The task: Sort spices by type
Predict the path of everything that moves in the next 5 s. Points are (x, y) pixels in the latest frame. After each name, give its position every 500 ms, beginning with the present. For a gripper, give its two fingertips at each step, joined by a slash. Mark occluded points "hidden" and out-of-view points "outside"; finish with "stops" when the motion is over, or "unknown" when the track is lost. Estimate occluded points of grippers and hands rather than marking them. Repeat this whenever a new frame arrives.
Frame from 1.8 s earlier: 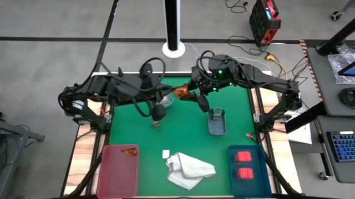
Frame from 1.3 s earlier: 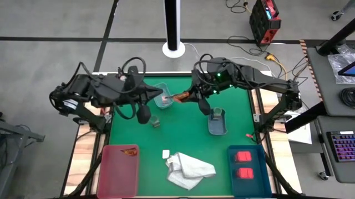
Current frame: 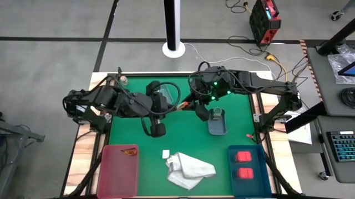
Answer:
orange spice packet: (181, 106) (144, 149) (127, 180) (126, 185) (127, 185) (127, 183) stops
robot's left gripper: (176, 109)/(176, 109) (145, 144)/(145, 144) (129, 166)/(129, 166) (123, 174)/(123, 174) (122, 185)/(122, 185) (124, 181)/(124, 182) (123, 176)/(124, 182) (120, 176)/(120, 182) (121, 176)/(121, 183) (118, 170)/(119, 177) (114, 178)/(115, 186)
robot's right gripper: (182, 108)/(182, 103) (186, 114)/(186, 105) (186, 116)/(185, 107) (186, 118)/(186, 109) (190, 121)/(190, 113) (190, 122)/(190, 114) (190, 122)/(191, 114) stops

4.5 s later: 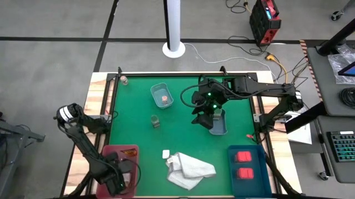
orange spice packet: (126, 181) (125, 182) (125, 182) (125, 182) (125, 180) (125, 180) (127, 175) (130, 162) (138, 160) (146, 161) (155, 159)
robot's left gripper: (118, 170)/(119, 177) (114, 178)/(115, 186) (115, 175)/(116, 183) (115, 175)/(116, 183) (116, 179)/(116, 180) (117, 183)/(117, 183) (121, 175)/(121, 175) (129, 161)/(129, 161) (135, 149)/(135, 149) (147, 157)/(147, 157) (155, 153)/(155, 153)
robot's right gripper: (192, 123)/(192, 115) (192, 124)/(192, 115) (194, 124)/(194, 116) (194, 125)/(194, 116) (193, 124)/(192, 116) (192, 124)/(192, 115) (184, 121)/(182, 112) (167, 138)/(161, 127) (158, 143)/(151, 131) (164, 147)/(154, 132) (166, 158)/(156, 144)

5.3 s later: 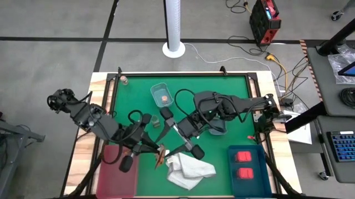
orange spice packet: (160, 156) (161, 151) (166, 132) (168, 121) (168, 121) (170, 122) (174, 129) (179, 141) (182, 146) stops
robot's left gripper: (161, 152)/(161, 152) (163, 142)/(163, 145) (155, 125)/(154, 136) (162, 115)/(164, 126) (168, 114)/(170, 122) (168, 123)/(168, 123) (163, 116)/(163, 116) (163, 116)/(163, 116) (152, 126)/(152, 126) (147, 117)/(147, 117) (149, 116)/(149, 116)
robot's right gripper: (166, 158)/(156, 146) (163, 154)/(162, 153) (164, 134)/(164, 134) (170, 120)/(170, 120) (169, 120)/(169, 120) (171, 122)/(171, 121) (181, 121)/(180, 112) (174, 130)/(174, 114) (189, 139)/(189, 126) (185, 150)/(183, 141) (187, 150)/(186, 143)

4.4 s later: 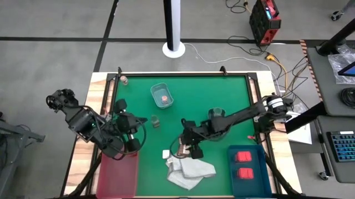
orange spice packet: (183, 146) (183, 145) (183, 144) (186, 133) (193, 132) (184, 139) (185, 138) (183, 137) (167, 127) (171, 120) (174, 117)
robot's left gripper: (147, 119)/(147, 119) (149, 116)/(149, 116) (150, 117)/(150, 117) (154, 122)/(154, 122) (167, 130)/(168, 137) (177, 128)/(177, 142) (183, 132)/(182, 144) (181, 138)/(181, 139) (166, 127)/(166, 128) (170, 121)/(171, 122) (173, 119)/(174, 119)
robot's right gripper: (186, 150)/(183, 140) (187, 151)/(186, 144) (187, 146)/(187, 146) (188, 136)/(188, 136) (199, 132)/(199, 132) (189, 140)/(188, 140) (190, 138)/(189, 138) (187, 134)/(186, 134) (191, 116)/(187, 111) (183, 120)/(181, 108) (177, 119)/(176, 112)

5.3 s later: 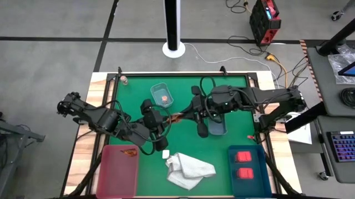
orange spice packet: (175, 118) (176, 118) (187, 120) (187, 122) (187, 128) (187, 135) (184, 132) (181, 131) (179, 130) (177, 124) (179, 128)
robot's left gripper: (173, 120)/(173, 121) (173, 119)/(174, 121) (174, 119)/(177, 128) (184, 116)/(187, 126) (189, 121)/(189, 122) (187, 122)/(187, 122) (175, 126)/(175, 126) (153, 131)/(153, 131) (151, 129)/(151, 129) (149, 128)/(149, 128) (149, 130)/(150, 134)
robot's right gripper: (178, 115)/(178, 114) (181, 115)/(181, 115) (189, 117)/(189, 117) (189, 119)/(189, 118) (189, 121)/(189, 121) (200, 129)/(199, 121) (191, 135)/(191, 126) (187, 137)/(187, 129) (187, 131)/(187, 130) (183, 124)/(183, 124) (182, 125)/(182, 125)

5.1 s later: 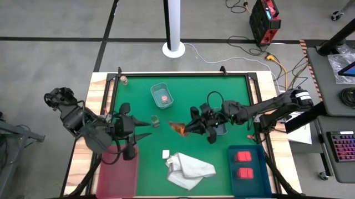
orange spice packet: (179, 129) (172, 135) (170, 136) (167, 136) (146, 152) (137, 161) (132, 167) (128, 173) stops
robot's left gripper: (151, 126)/(152, 133) (163, 125)/(163, 137) (169, 130)/(169, 135) (167, 133)/(167, 133) (149, 143)/(149, 143) (126, 170)/(126, 170) (126, 169)/(126, 169) (127, 167)/(127, 167) (127, 166)/(127, 166) (128, 167)/(128, 167) (127, 169)/(127, 169)
robot's right gripper: (182, 128)/(182, 128) (176, 135)/(176, 135) (175, 135)/(175, 135) (175, 136)/(174, 134) (174, 136)/(172, 132) stops

